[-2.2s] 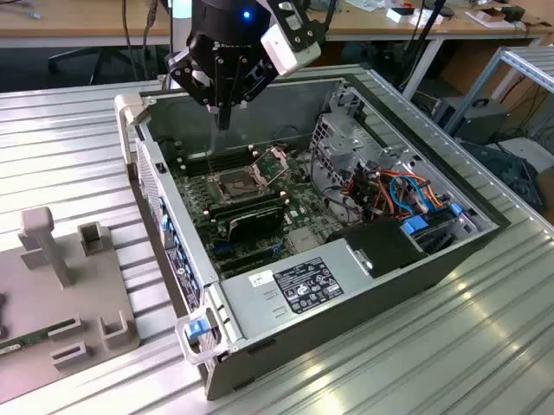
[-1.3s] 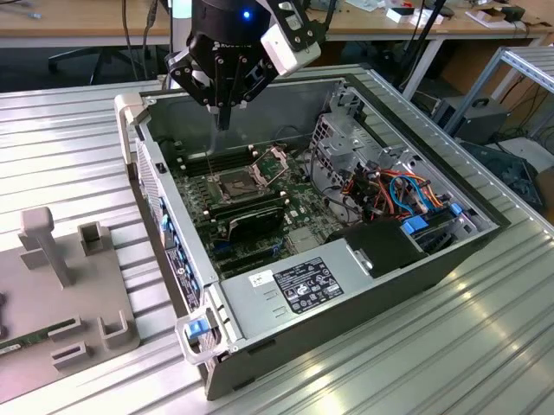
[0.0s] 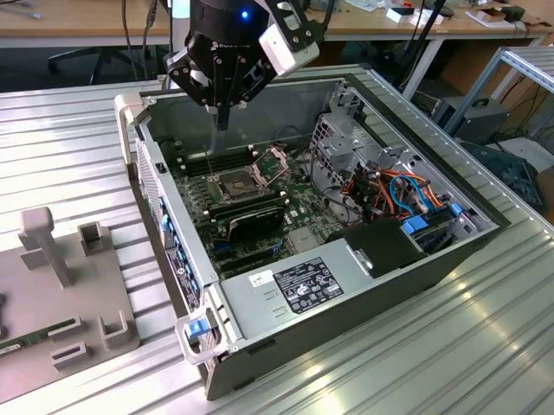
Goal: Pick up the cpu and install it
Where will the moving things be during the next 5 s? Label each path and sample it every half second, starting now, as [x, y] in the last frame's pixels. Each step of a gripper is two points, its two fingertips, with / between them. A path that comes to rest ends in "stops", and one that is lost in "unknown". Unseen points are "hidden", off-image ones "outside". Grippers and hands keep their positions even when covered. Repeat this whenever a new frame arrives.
gripper: [220, 127]/[220, 127] [219, 127]/[219, 127] [218, 128]/[218, 128] [217, 128]/[217, 128] [217, 128]/[217, 128] [217, 128]/[216, 128] [215, 128]/[215, 128] [215, 128]/[214, 128] [214, 128]/[214, 128] [213, 128]/[212, 128] [207, 129]/[206, 129]

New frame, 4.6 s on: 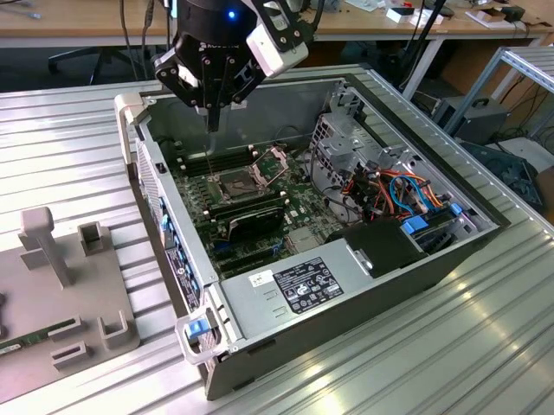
gripper: [212, 129]/[211, 129] [204, 130]/[204, 130] [195, 131]/[195, 132] [192, 132]/[192, 132] [191, 132]/[191, 132] [190, 132]/[189, 132] [189, 132]/[188, 133] [187, 133]/[186, 133] [187, 133]/[186, 133] [186, 133]/[185, 133] [182, 134]/[181, 134]

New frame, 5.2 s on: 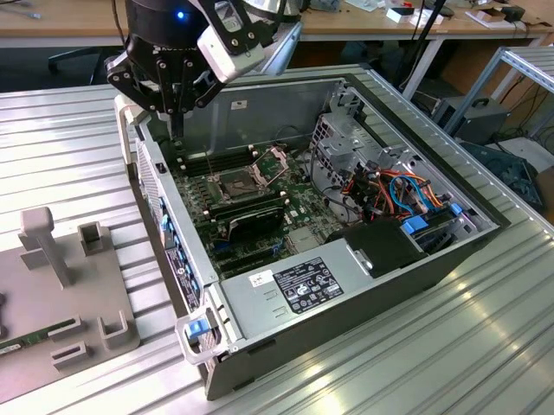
gripper: [178, 134]/[178, 134] [169, 136]/[168, 136] [156, 139]/[156, 139] [147, 140]/[147, 141] [136, 142]/[135, 142] [125, 144]/[124, 144] [109, 147]/[109, 147] [108, 147]/[108, 147] [105, 148]/[104, 148] [93, 150]/[93, 150] [77, 153]/[77, 153]

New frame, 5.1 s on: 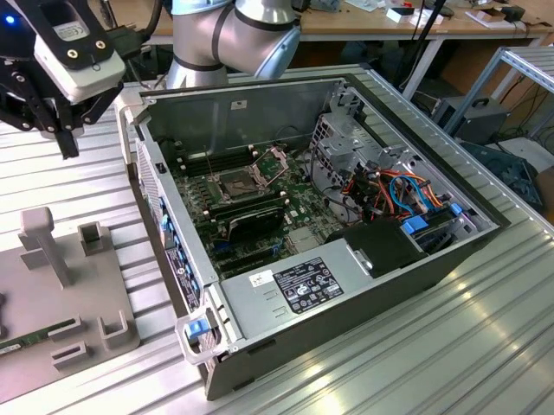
gripper: [75, 154]/[74, 154] [67, 156]/[66, 156] [66, 156]/[65, 156] [65, 156]/[65, 156] [63, 156]/[63, 156] [53, 158]/[52, 158] [40, 161]/[39, 161] [18, 165]/[17, 165] [3, 168]/[3, 169] outside outside

